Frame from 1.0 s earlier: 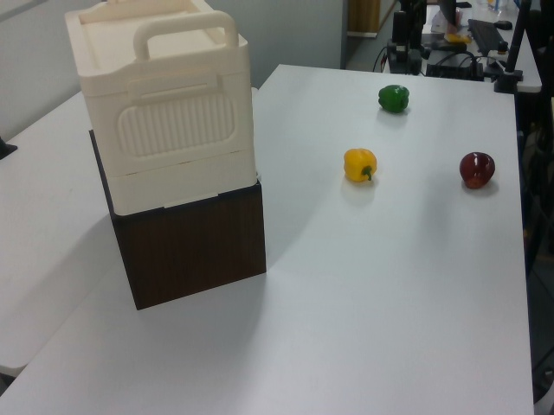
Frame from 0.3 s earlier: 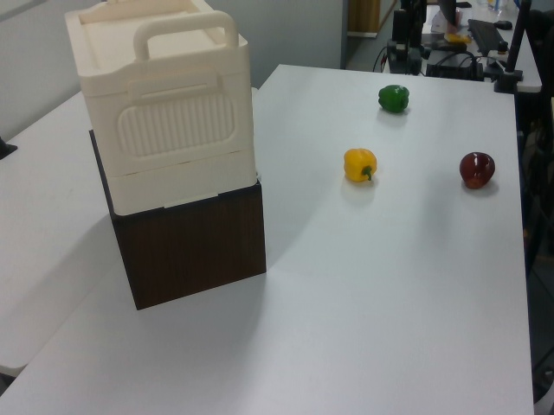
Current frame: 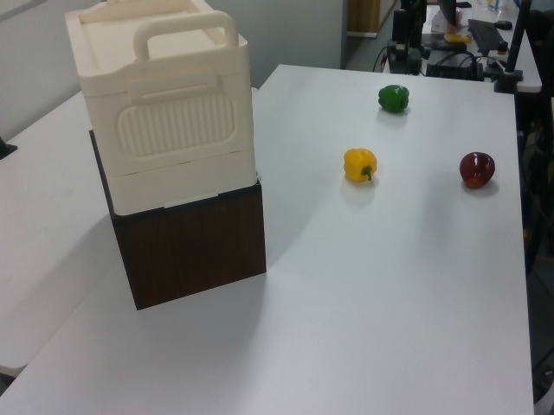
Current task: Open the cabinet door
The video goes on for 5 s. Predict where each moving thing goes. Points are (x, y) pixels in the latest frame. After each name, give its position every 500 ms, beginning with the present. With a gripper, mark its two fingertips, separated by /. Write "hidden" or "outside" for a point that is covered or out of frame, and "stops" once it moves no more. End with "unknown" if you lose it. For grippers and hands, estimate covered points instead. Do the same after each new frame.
cream cabinet door: (230, 84) (230, 84) (230, 84) (230, 84) (230, 84) (230, 84) (230, 84) (230, 84) (229, 84) (239, 83) (256, 77)
gripper: (415, 48)/(403, 61) (402, 44)/(392, 57) (370, 63)/(374, 71) (319, 67)/(329, 80) (270, 92)/(279, 110) (256, 99)/(262, 112) (253, 113)/(255, 119) (249, 115)/(251, 121) (248, 115)/(249, 118) (264, 111)/(265, 114) (304, 96)/(305, 99)

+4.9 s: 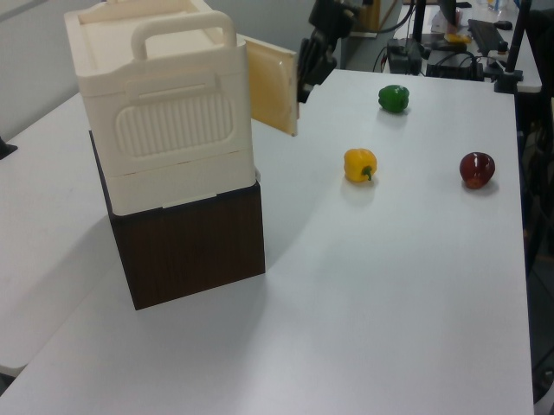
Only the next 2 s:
cream cabinet door: (254, 79) (270, 68) (270, 59) (269, 53) (267, 51)
gripper: (298, 99)/(300, 102) (342, 75)/(345, 82) (383, 56)/(379, 71) (397, 46)/(385, 62) (400, 49)/(388, 65)

